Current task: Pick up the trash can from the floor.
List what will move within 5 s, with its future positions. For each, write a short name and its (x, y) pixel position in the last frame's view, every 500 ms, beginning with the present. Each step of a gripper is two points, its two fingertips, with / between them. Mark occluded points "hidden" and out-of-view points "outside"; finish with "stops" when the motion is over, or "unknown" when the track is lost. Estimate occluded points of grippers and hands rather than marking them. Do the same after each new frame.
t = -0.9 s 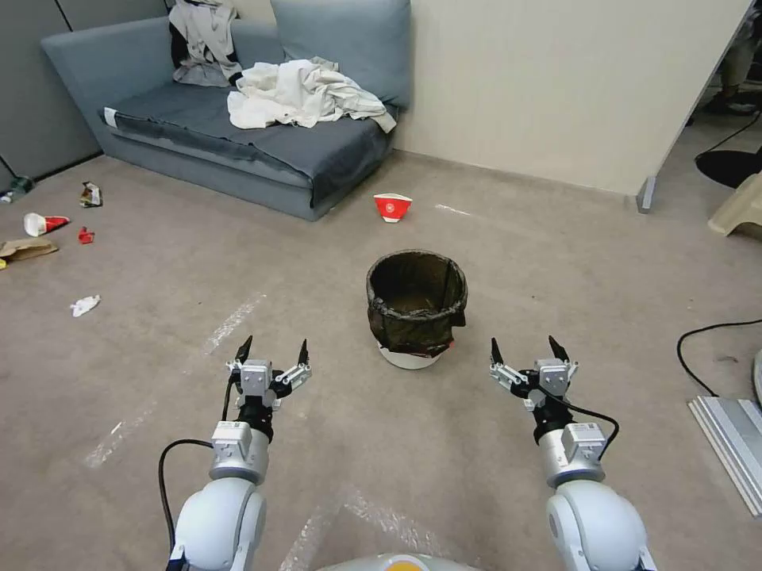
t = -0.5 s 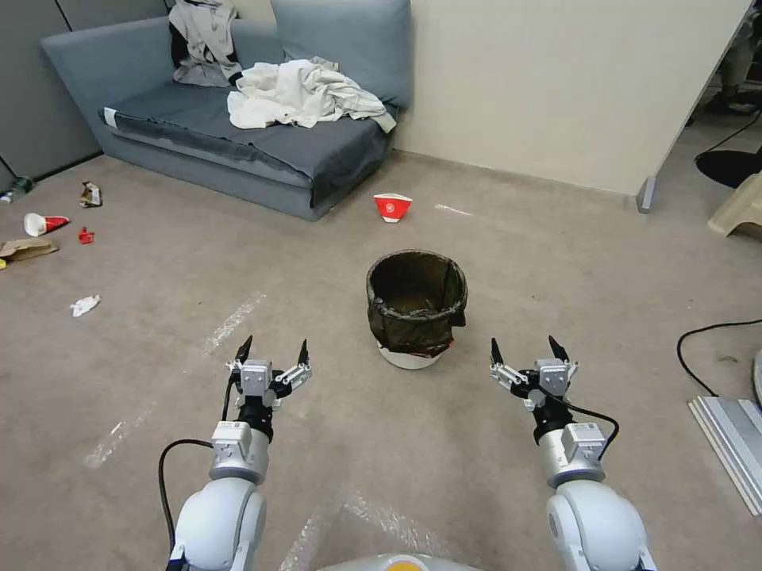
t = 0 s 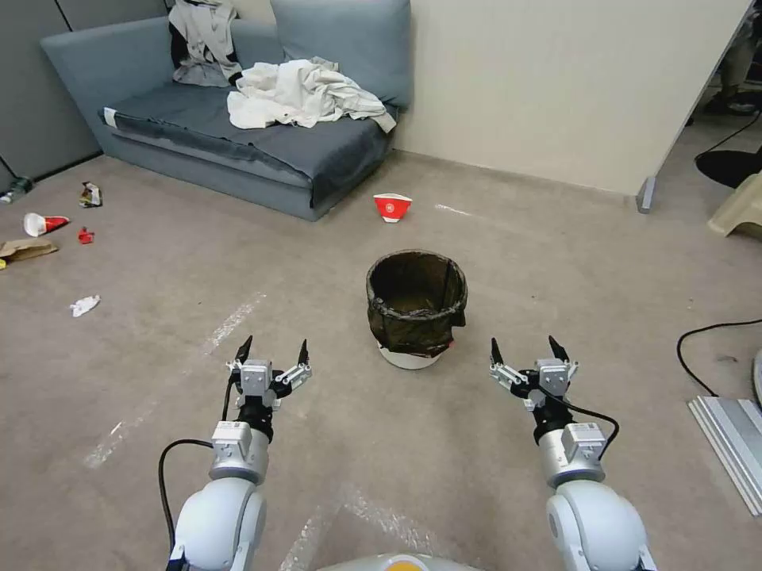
trash can with black liner: (416, 308) (416, 308) (416, 308) (416, 308) (397, 308) (358, 310) (356, 316) (354, 352) (351, 360) stops
robot's left gripper: (252, 337)/(307, 340) (220, 333)/(281, 333) (156, 325)/(235, 322) (154, 331)/(232, 326) (152, 331)/(231, 326) (154, 331)/(233, 326) (152, 330)/(231, 325) (151, 326)/(229, 320) (172, 314)/(244, 311) (210, 319)/(270, 319) (267, 312)/(317, 313)
robot's right gripper: (550, 333)/(494, 335) (560, 321)/(498, 319) (575, 309)/(508, 304) (571, 313)/(505, 308) (573, 313)/(507, 307) (576, 312)/(509, 306) (572, 312)/(507, 306) (568, 315)/(504, 309) (561, 324)/(498, 320) (553, 329)/(492, 327) (544, 333)/(486, 328)

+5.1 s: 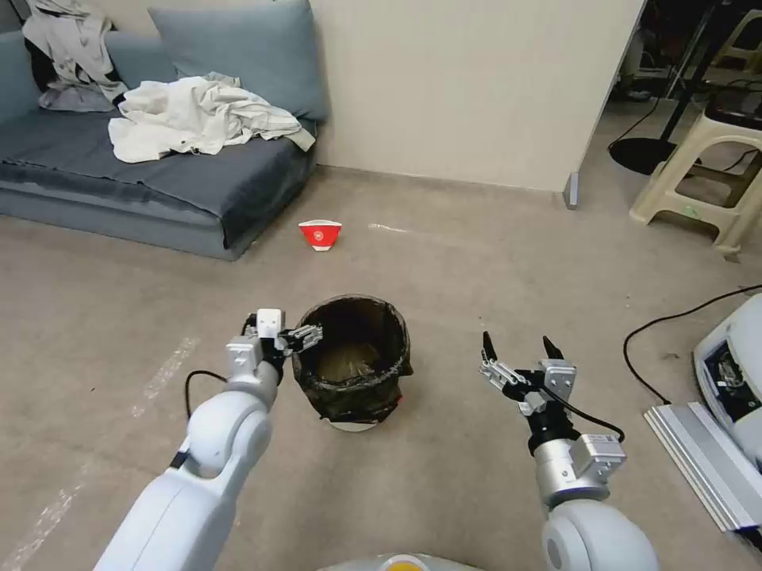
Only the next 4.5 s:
trash can with black liner: (351, 360) (351, 360) (353, 360) (354, 360) (358, 358) (366, 350) (373, 337) (376, 314) (348, 329) (340, 337)
robot's left gripper: (272, 311)/(321, 312) (281, 328)/(327, 324) (283, 341)/(327, 336) (293, 344)/(327, 340) (307, 342)/(316, 341) (313, 342)/(315, 341) (324, 318)/(325, 317) (324, 297)/(325, 297) (292, 300)/(293, 300) (282, 304)/(283, 304)
robot's right gripper: (546, 334)/(487, 328) (551, 333)/(492, 328) (550, 331)/(491, 326) (551, 331)/(492, 325) (549, 330)/(491, 325) (552, 327)/(493, 322) (554, 322)/(495, 317) (555, 317)/(497, 312) stops

